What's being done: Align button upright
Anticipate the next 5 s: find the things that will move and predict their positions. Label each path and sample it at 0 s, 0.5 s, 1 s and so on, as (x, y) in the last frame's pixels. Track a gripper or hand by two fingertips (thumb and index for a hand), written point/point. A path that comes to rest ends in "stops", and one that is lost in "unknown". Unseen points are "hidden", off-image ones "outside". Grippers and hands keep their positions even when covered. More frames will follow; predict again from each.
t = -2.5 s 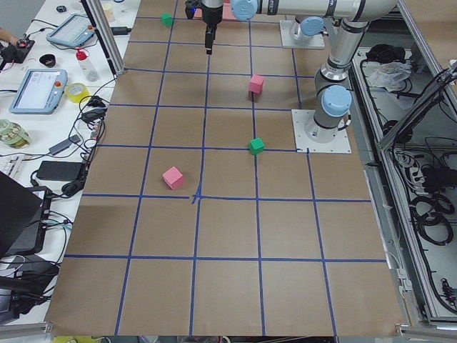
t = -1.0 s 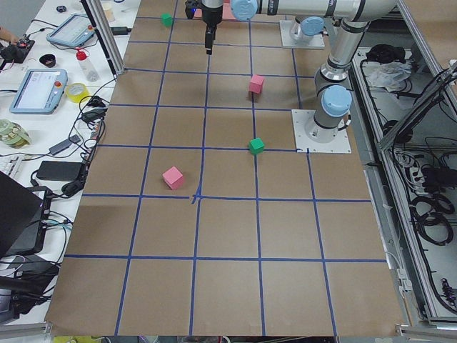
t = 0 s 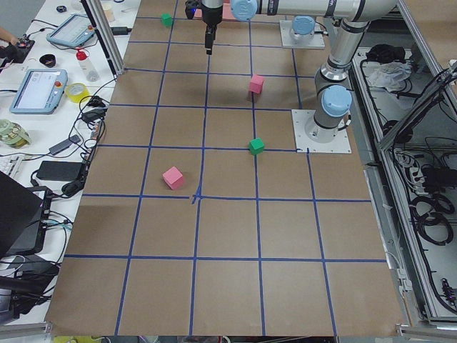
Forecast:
robot's right gripper: outside outside outside (216, 5)/outside (218, 11)/(222, 3) (218, 13)/(222, 6) (220, 13)/(222, 10) (219, 4)/(221, 1) outside outside (194, 29)/(195, 25)

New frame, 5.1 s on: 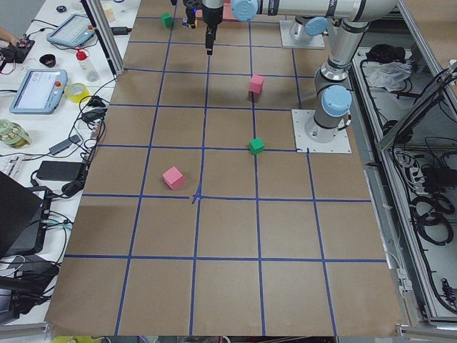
yellow-capped black push button: (189, 23) (190, 42) (190, 62) (190, 72) stops
robot's left gripper: (210, 56)/(213, 42) (210, 56)/(213, 42) (210, 56)/(213, 43) (210, 56)/(213, 43) (210, 56)/(213, 42) (211, 58)/(213, 45) (214, 65)/(215, 52) (214, 70)/(214, 56) (213, 75)/(212, 62) (208, 76)/(208, 63) (206, 78)/(206, 66)
robot's right gripper: (193, 35)/(193, 31) (190, 63)/(191, 60) (193, 76)/(194, 72) (195, 77)/(195, 73) (195, 78)/(195, 71) (193, 66)/(193, 55) (199, 30)/(198, 19) outside outside stops

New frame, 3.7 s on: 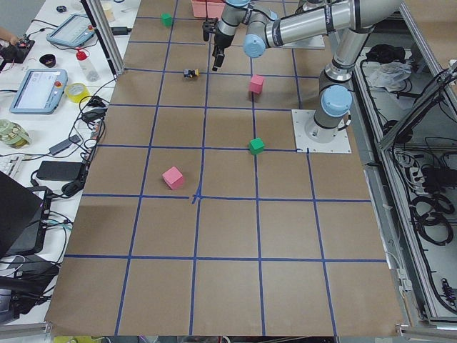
yellow-capped black push button: (191, 73) (191, 73) (191, 73) (191, 73) (191, 73) (191, 73) (191, 73) (191, 72) (189, 70) (187, 65) (186, 62)
person's hand: (17, 43)/(19, 46) (16, 43)/(18, 46) (14, 43)/(17, 47) (13, 44)/(16, 47) (22, 30)/(26, 31) (31, 17)/(36, 15) (31, 13)/(36, 14) (32, 9)/(36, 14) (25, 16)/(29, 21) (14, 30)/(18, 34) (4, 43)/(7, 46)
robot's left gripper: (214, 72)/(214, 59) (211, 76)/(210, 63) (207, 77)/(207, 64) (204, 79)/(204, 66) (199, 79)/(199, 67) (197, 79)/(197, 68) (196, 79)/(197, 69) (196, 77)/(196, 71) (194, 72)/(194, 67) (189, 65)/(188, 59) (193, 63)/(190, 57)

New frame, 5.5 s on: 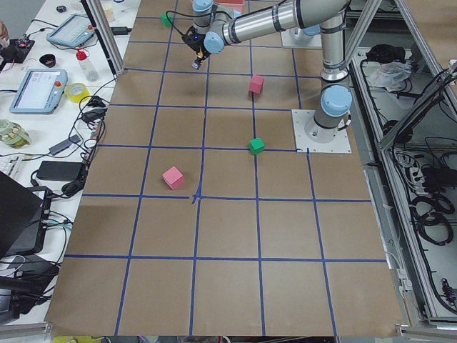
yellow-capped black push button: (198, 62) hidden hidden hidden hidden hidden hidden (206, 68) stops
person's hand: (5, 41)/(7, 45) (7, 41)/(10, 45) (9, 41)/(12, 45) (11, 41)/(15, 45) (12, 41)/(16, 45) (12, 41)/(16, 45) (12, 41)/(16, 45) (13, 39)/(16, 44) (14, 33)/(16, 42) (13, 41)/(16, 46) (13, 41)/(16, 45)
robot's left gripper: (205, 60)/(199, 55) (210, 60)/(203, 58) (211, 62)/(204, 60) (211, 62)/(204, 59) (211, 64)/(205, 61) (214, 65)/(199, 59) (207, 59)/(192, 50) (206, 65)/(197, 51) (203, 68)/(202, 53) (202, 47)/(203, 33) (209, 45)/(210, 31)

